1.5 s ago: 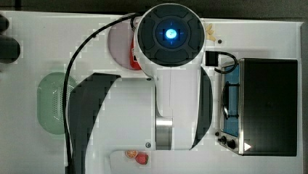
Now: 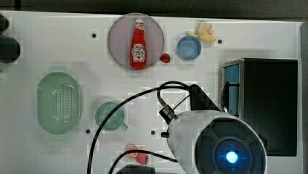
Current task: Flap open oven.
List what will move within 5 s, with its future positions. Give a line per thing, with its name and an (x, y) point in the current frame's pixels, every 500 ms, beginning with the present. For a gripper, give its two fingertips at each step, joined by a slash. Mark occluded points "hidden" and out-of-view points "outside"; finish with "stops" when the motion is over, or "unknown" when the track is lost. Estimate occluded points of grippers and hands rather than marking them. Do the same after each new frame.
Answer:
blue oven door with black handle: (231, 100) (231, 100) (231, 100) (231, 100) (231, 100) (231, 100) (231, 100) (230, 100) (215, 99) (206, 99) (205, 99)
robot gripper: (212, 113)/(205, 131) (235, 116)/(229, 133) (252, 113)/(247, 129) (251, 106)/(248, 120) (245, 97)/(244, 110) (243, 97)/(241, 109) (236, 96)/(236, 106) (225, 96)/(225, 103) (208, 97)/(208, 102) (192, 99)/(192, 103) (191, 97)/(191, 102)

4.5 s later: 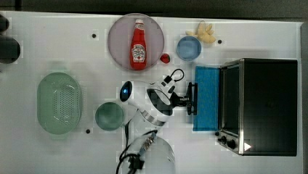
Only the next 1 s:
robot gripper: (192, 99)/(192, 103) (191, 97)/(191, 102) (185, 97)/(184, 101)

